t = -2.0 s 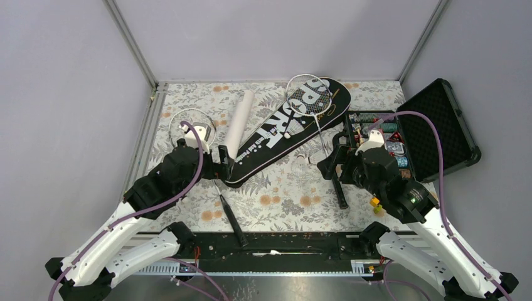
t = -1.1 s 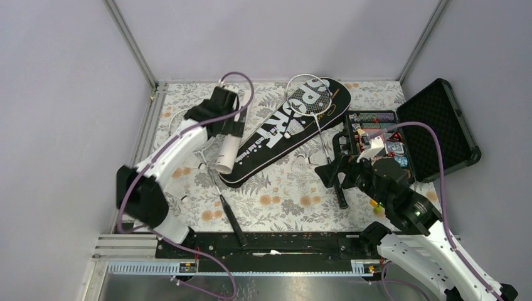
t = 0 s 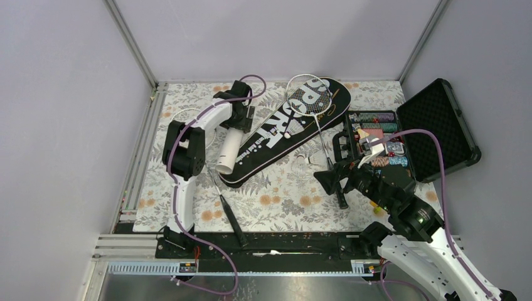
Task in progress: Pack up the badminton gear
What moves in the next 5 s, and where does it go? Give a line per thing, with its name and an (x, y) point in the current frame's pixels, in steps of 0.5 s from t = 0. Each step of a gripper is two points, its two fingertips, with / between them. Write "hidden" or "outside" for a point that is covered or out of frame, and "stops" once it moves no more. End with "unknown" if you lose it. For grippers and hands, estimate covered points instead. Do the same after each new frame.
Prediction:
white shuttlecock tube: (233, 139) (234, 131) (235, 141) (234, 149) (230, 145) (224, 148) (219, 147) (216, 149) (209, 154) (207, 161) (206, 166)
robot's left gripper: (229, 129)/(245, 131) (229, 123)/(244, 125) (233, 143)/(246, 146) (231, 148)/(242, 148) (228, 147)/(232, 135) (220, 147)/(219, 133) (218, 149)/(216, 134) (214, 149)/(213, 135) (208, 158)/(207, 142) (205, 165)/(206, 149) (202, 171)/(203, 155)
robot's right gripper: (314, 173)/(333, 164) (320, 169)/(339, 164) (314, 167)/(333, 161) (298, 159)/(313, 150) (284, 172)/(292, 158) (280, 176)/(285, 167) (269, 170)/(273, 166) (269, 165)/(269, 165) (284, 167)/(284, 167) (307, 188)/(307, 188) (320, 202)/(320, 202)

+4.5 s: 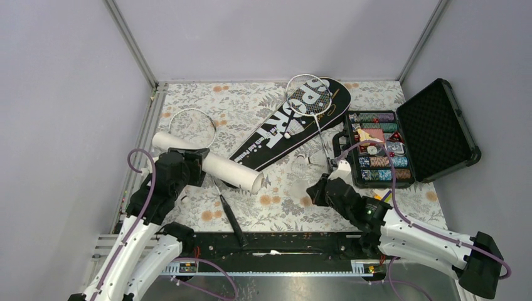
white shuttlecock tube: (208, 162) (206, 167) (204, 171) (203, 176) (202, 180) (202, 180) (202, 179) (205, 176) (208, 173) (211, 170) (215, 170)
white shuttlecock: (300, 165) (300, 165) (300, 165) (300, 165) (300, 165) hidden hidden hidden hidden (281, 195) (271, 191)
robot's left gripper: (206, 166)/(207, 150) (202, 171)/(203, 155) (203, 175)/(204, 159) (201, 179)/(201, 163) (200, 182)/(201, 166) (201, 182)/(201, 166) (201, 182)/(200, 166) (201, 182)/(201, 165) (205, 179)/(206, 163) (207, 175)/(208, 158) (214, 174)/(214, 157)
robot's right gripper: (308, 189)/(308, 189) (320, 202)/(321, 203) (309, 186)/(317, 186) (301, 173)/(308, 166) (297, 165)/(300, 161) (297, 160)/(297, 160) (295, 154)/(295, 154) (300, 170)/(300, 170) (294, 179)/(294, 179) (294, 190)/(294, 190) (283, 185)/(283, 185)

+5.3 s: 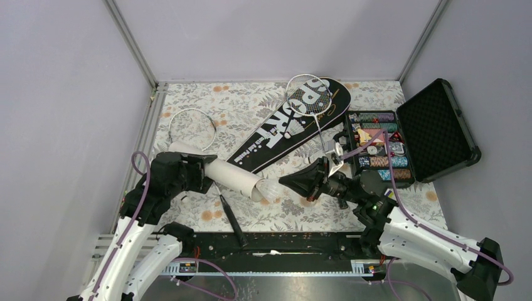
white shuttlecock tube: (216, 170) (219, 169) (221, 169) (221, 169) (221, 168) (220, 172) (216, 190) (218, 195) (215, 195) (215, 187) (215, 174)
white shuttlecock: (267, 188) (258, 184) (257, 182) (258, 183) hidden hidden hidden hidden hidden hidden hidden
white shuttlecock: (316, 158) hidden hidden (316, 158) (316, 158) hidden (316, 158) (316, 158) (315, 154) (312, 158) (309, 167)
robot's left gripper: (215, 174)/(215, 157) (216, 173)/(216, 155) (218, 173)/(217, 155) (218, 173)/(218, 156) (218, 173)/(217, 156) (211, 174)/(211, 157) (208, 193)/(210, 177) (210, 198)/(214, 182) (209, 199)/(212, 183) (206, 197)/(208, 180) (205, 179)/(205, 161)
robot's right gripper: (279, 179)/(279, 179) (267, 174)/(267, 174) (271, 182)/(276, 168) (264, 180)/(271, 170) (254, 173)/(264, 164) (274, 176)/(286, 167) (306, 167)/(323, 163) (315, 155)/(327, 155) (317, 155)/(317, 155) (317, 149)/(317, 149) (317, 173)/(317, 173)

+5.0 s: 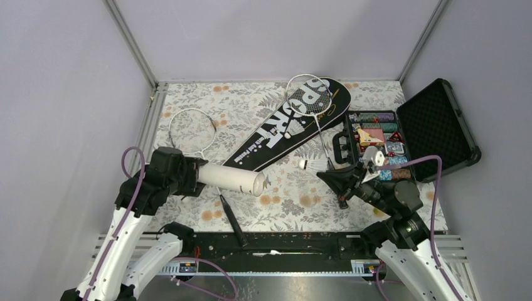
white shuttlecock tube: (214, 175) (216, 171) (223, 166) (228, 165) (232, 165) (231, 168) (228, 175) (219, 180) (217, 182) (218, 181) (213, 180)
white shuttlecock: (310, 166) (303, 170) (290, 179) (279, 176) hidden hidden hidden hidden hidden hidden hidden
robot's left gripper: (205, 180)/(205, 162) (207, 175)/(207, 158) (213, 171)/(213, 153) (222, 169)/(224, 153) (224, 168)/(226, 151) (222, 169)/(223, 152) (219, 174)/(219, 157) (213, 185)/(214, 169) stops
robot's right gripper: (317, 172)/(317, 172) (311, 175)/(311, 175) (299, 182)/(299, 182) (289, 175)/(289, 175) (265, 179)/(265, 179) (259, 181)/(263, 173) (290, 196)/(297, 180) (300, 167)/(310, 158) (294, 127)/(301, 126) (293, 121)/(302, 121) (296, 131)/(297, 131)

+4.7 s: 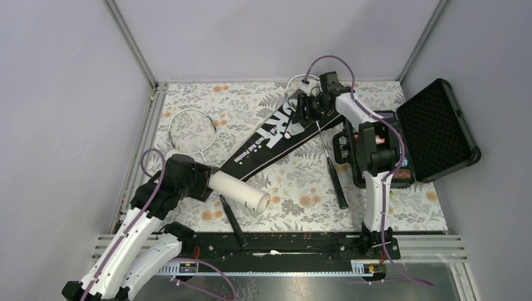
white shuttlecock tube: (219, 181) (210, 180) (204, 179) (208, 181) (212, 182) (213, 183) (213, 183) (215, 182) (222, 188) (231, 201) (234, 213)
white shuttlecock: (293, 130) (299, 139) (301, 152) (292, 175) (273, 182) (259, 184) hidden (260, 195) hidden hidden hidden
robot's left gripper: (213, 185)/(217, 169) (203, 184)/(207, 168) (201, 183)/(202, 166) (204, 187)/(202, 170) (204, 188)/(202, 171) (209, 189)/(207, 172) (211, 189)/(210, 171) (211, 187)/(209, 170) (224, 186)/(228, 169) (237, 192)/(245, 181) (239, 210)/(247, 202)
robot's right gripper: (293, 122)/(300, 122) (298, 136)/(298, 136) (305, 153)/(305, 153) (295, 178)/(295, 178) (278, 182)/(278, 182) (260, 184)/(260, 184) (249, 184)/(249, 184) (257, 190)/(263, 178) (286, 204)/(295, 173) (272, 202)/(274, 174) (255, 193)/(253, 168)

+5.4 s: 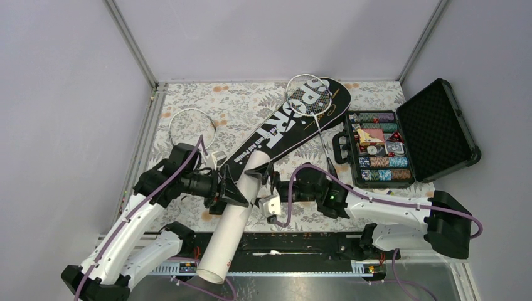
white shuttlecock tube: (234, 216) (233, 216) (232, 215) (237, 209) (236, 200) (240, 189) (245, 184) (250, 179) (248, 182) (245, 184) (246, 179)
robot's left gripper: (240, 212)/(248, 204) (240, 212)/(248, 203) (239, 211)/(247, 201) (239, 207)/(250, 193) (232, 193)/(249, 182) (210, 170)/(232, 158) (196, 170)/(220, 159) (189, 173)/(212, 168) (214, 175)/(218, 174) (221, 177)/(221, 177) (222, 178)/(224, 177)
robot's right gripper: (249, 198)/(245, 173) (247, 197)/(243, 173) (246, 195)/(243, 173) (257, 194)/(258, 172) (268, 193)/(271, 173) (273, 194)/(278, 174) (277, 190)/(284, 171) (280, 190)/(288, 171) (280, 193)/(288, 174) (270, 196)/(277, 172) (263, 195)/(267, 175)

